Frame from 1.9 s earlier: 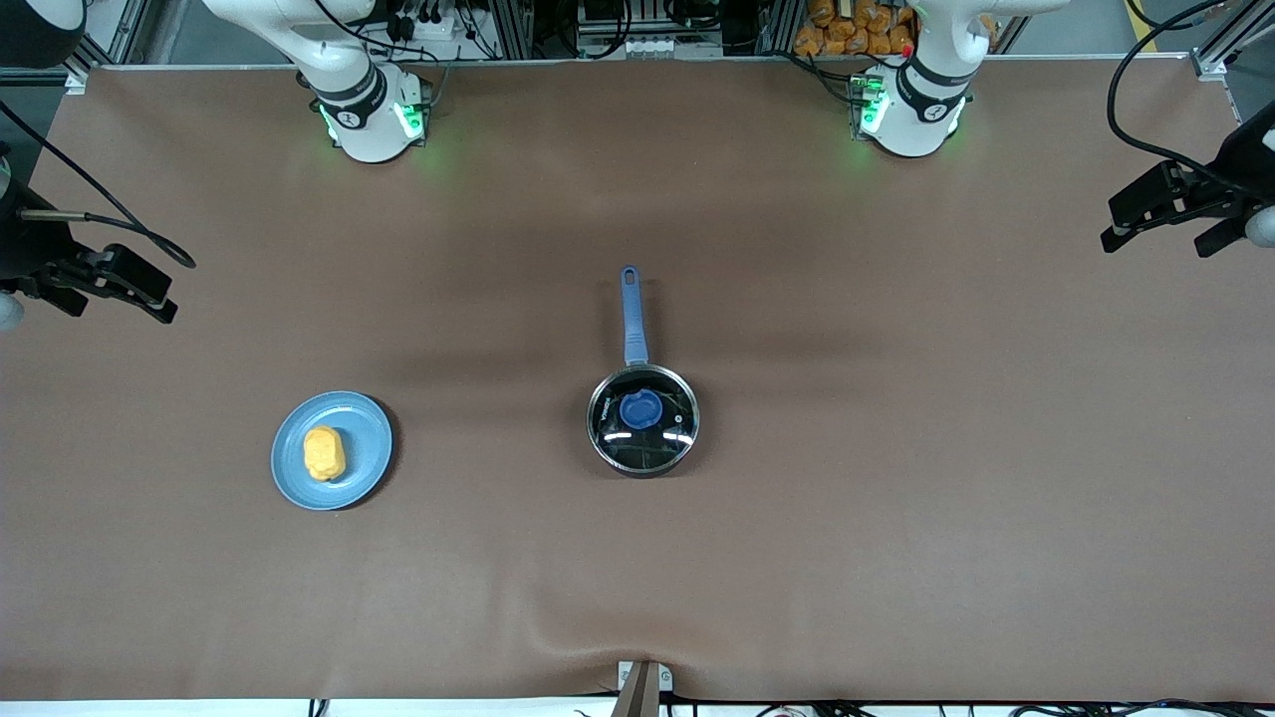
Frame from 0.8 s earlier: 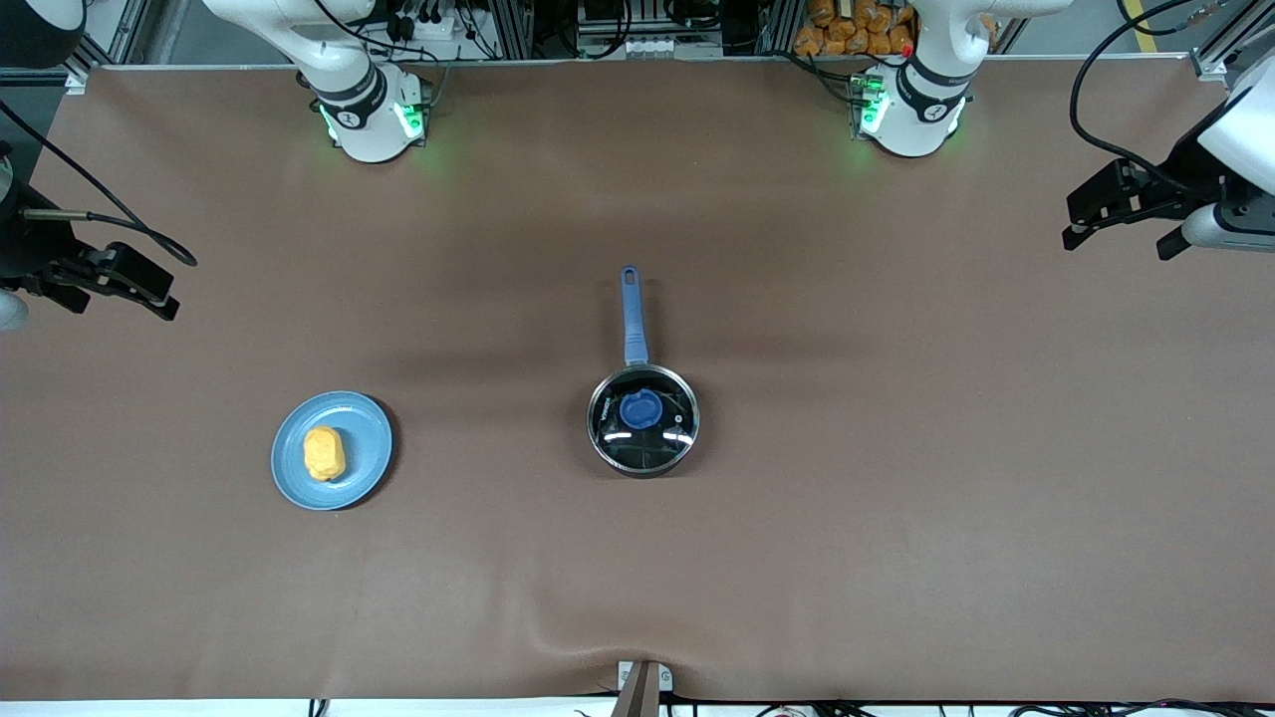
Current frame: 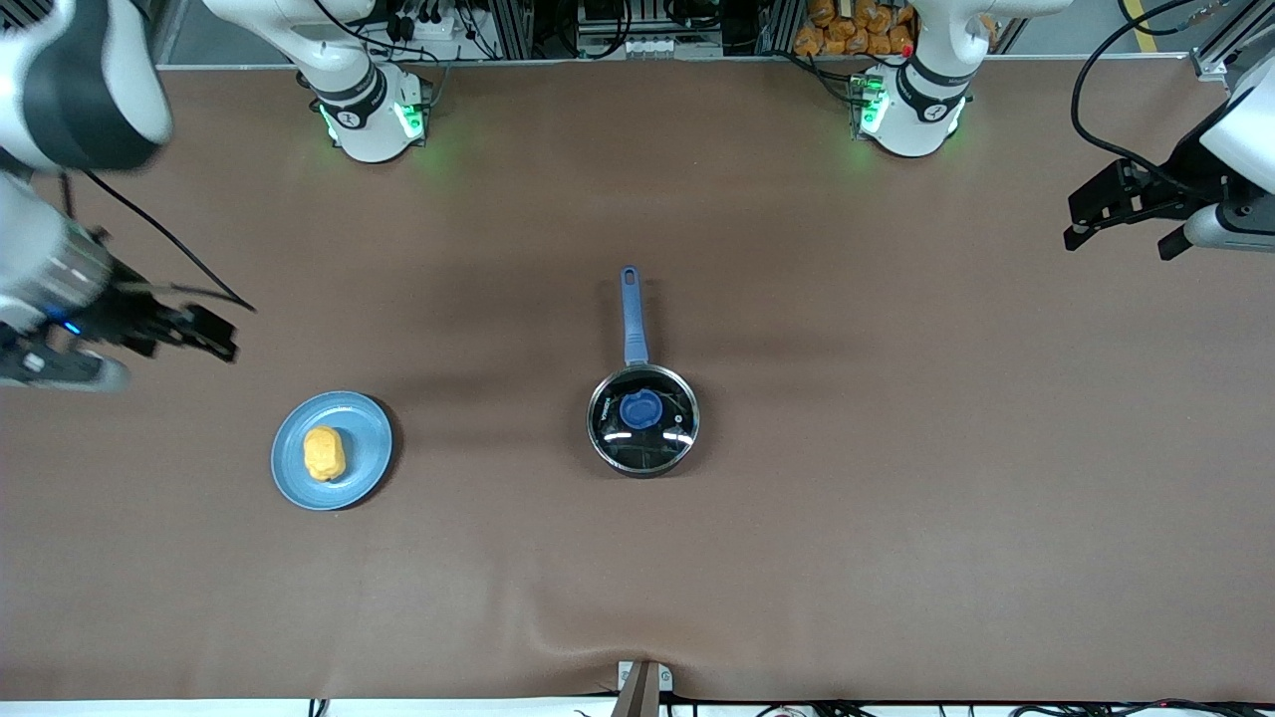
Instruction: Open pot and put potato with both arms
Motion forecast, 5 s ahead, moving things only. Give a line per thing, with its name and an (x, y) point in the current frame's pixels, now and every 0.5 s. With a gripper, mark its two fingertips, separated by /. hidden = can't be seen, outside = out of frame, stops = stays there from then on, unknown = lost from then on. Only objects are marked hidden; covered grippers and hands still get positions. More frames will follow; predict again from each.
yellow potato: (323, 454) (323, 454) (323, 454) (323, 454) (323, 454) (316, 464) (328, 463) (367, 438) (406, 417) (439, 404) (468, 393)
robot's left gripper: (1070, 244)/(1157, 252) (1071, 244)/(1158, 252) (1071, 245)/(1158, 252) (984, 282)/(1064, 282) (826, 321)/(897, 316) (704, 343)/(768, 334) (650, 365)/(710, 355) (622, 399)/(679, 387) (614, 412)/(669, 399) stops
robot's right gripper: (157, 350)/(231, 355) (248, 417)/(312, 412) (282, 457)/(339, 445) (295, 470)/(348, 458) (310, 469)/(341, 462) (305, 479)/(336, 472) (304, 484)/(338, 479) (348, 449)/(384, 450) (389, 433)/(425, 438) (416, 420)/(450, 427) (450, 409)/(485, 415)

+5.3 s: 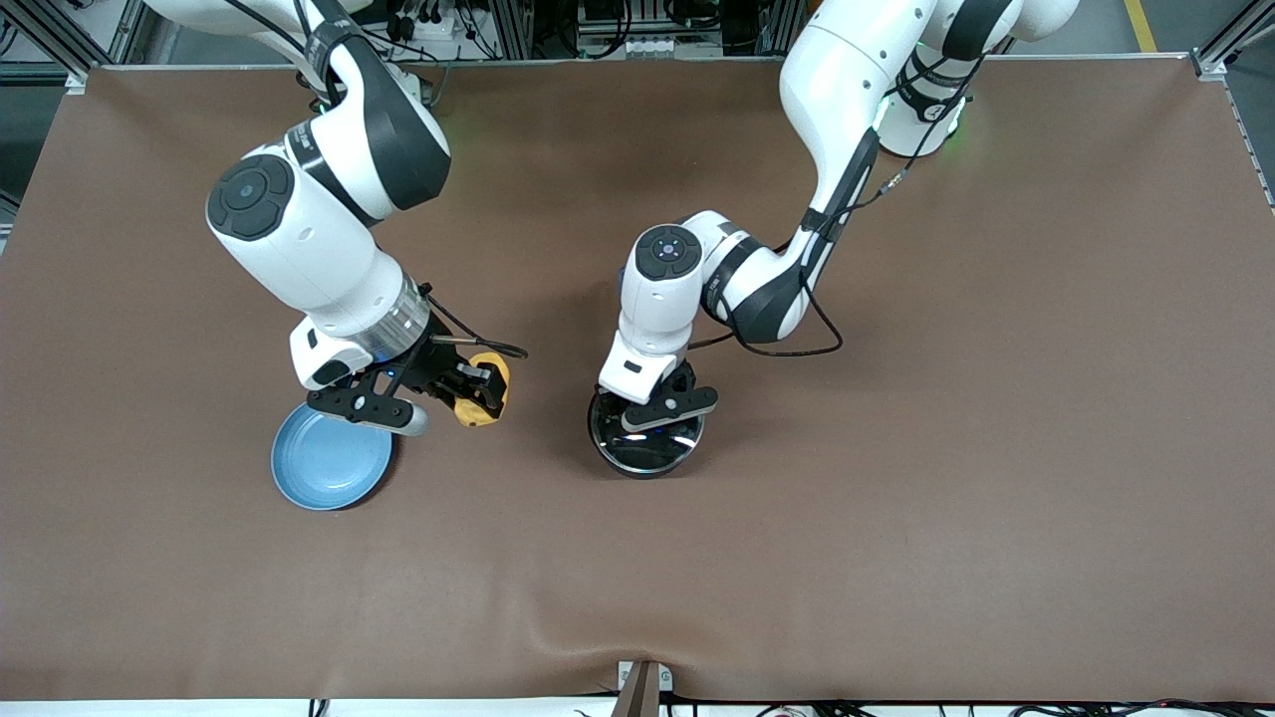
yellow potato: (480, 388) (507, 375) (549, 367) (600, 376) hidden hidden hidden hidden hidden (655, 424) (655, 424)
glass lid with blue knob: (645, 420) (649, 422) (716, 426) (857, 388) (910, 397) (903, 425) (898, 434) stops
robot's left gripper: (619, 421)/(657, 411) (621, 425)/(656, 415) (683, 429)/(721, 417) (832, 388)/(871, 383) (897, 401)/(934, 399) (884, 423)/(918, 423) (883, 426)/(929, 427) (885, 428)/(942, 430) (957, 380)/(1025, 381) (1038, 302)/(1122, 303) (1048, 282)/(1135, 283)
robot's right gripper: (460, 404)/(496, 411) (487, 390)/(522, 398) (529, 381)/(565, 386) (582, 393)/(616, 395) (616, 414)/(650, 413) (631, 429)/(663, 427) (638, 431)/(669, 429) (638, 433)/(669, 431) (627, 438)/(680, 435) (593, 429)/(653, 427) (421, 443)/(490, 454)

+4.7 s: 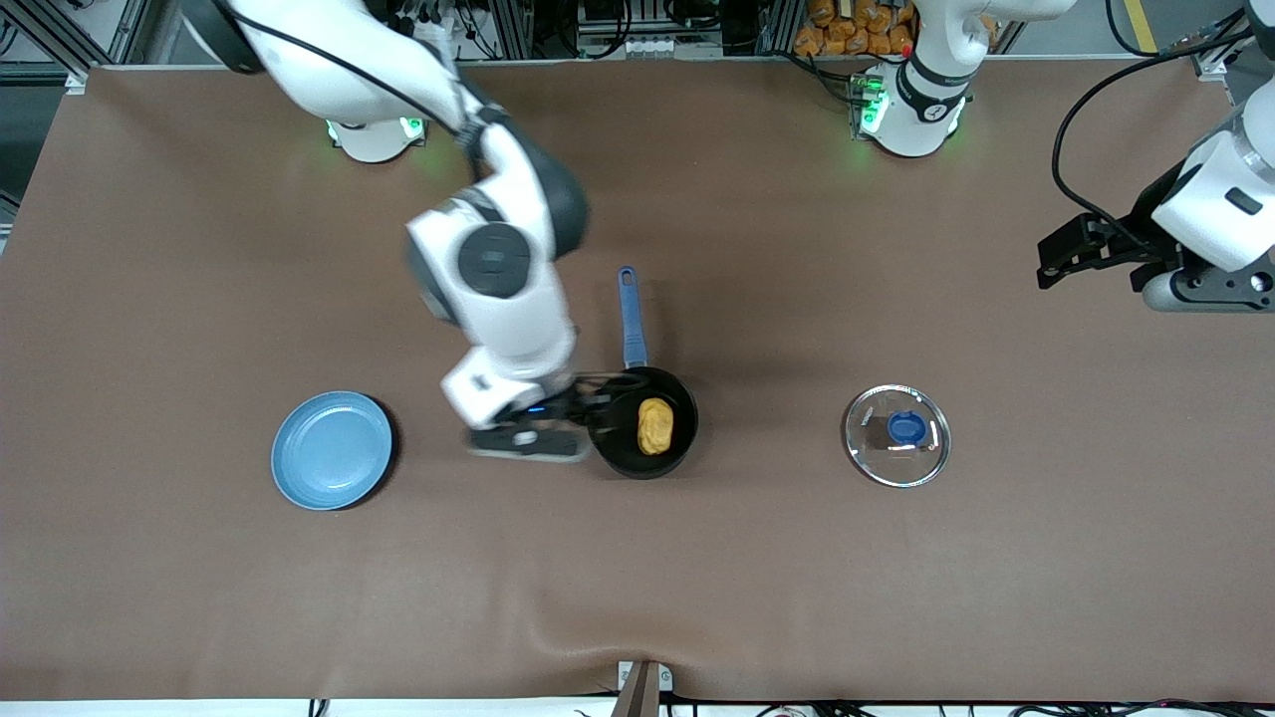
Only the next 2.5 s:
robot's left gripper: (1043, 283)/(1129, 284) (1066, 283)/(1153, 282) (1079, 290)/(1166, 288) (1080, 300)/(1166, 297) (1065, 292)/(1150, 291) (1063, 292)/(1147, 291)
robot's right gripper: (532, 430)/(598, 434) (336, 442)/(409, 456) (231, 423)/(307, 435) (113, 371)/(198, 377) (58, 334)/(147, 341) (25, 304)/(114, 309)

